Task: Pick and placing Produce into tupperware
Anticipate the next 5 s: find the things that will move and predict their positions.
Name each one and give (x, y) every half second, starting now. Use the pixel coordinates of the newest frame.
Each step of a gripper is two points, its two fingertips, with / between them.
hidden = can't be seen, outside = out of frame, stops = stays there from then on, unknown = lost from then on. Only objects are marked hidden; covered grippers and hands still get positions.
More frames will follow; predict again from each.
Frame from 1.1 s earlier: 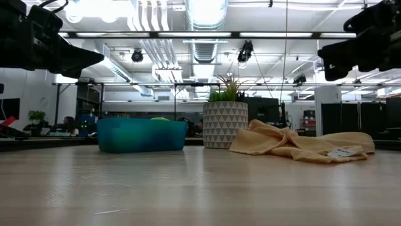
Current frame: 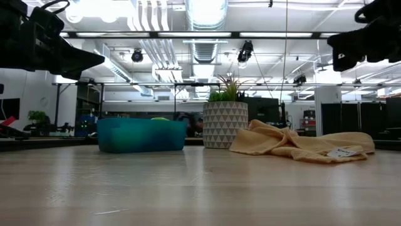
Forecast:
robot's left gripper: (102, 67)/(102, 67) (101, 67)/(101, 67) (94, 56)/(94, 56) (92, 57)/(92, 57) (91, 56)/(91, 56) (92, 55)/(92, 55) (92, 59)/(92, 59) stops
robot's right gripper: (326, 43)/(326, 43) (324, 53)/(324, 53) (324, 53)/(324, 53) (323, 57)/(323, 57) stops

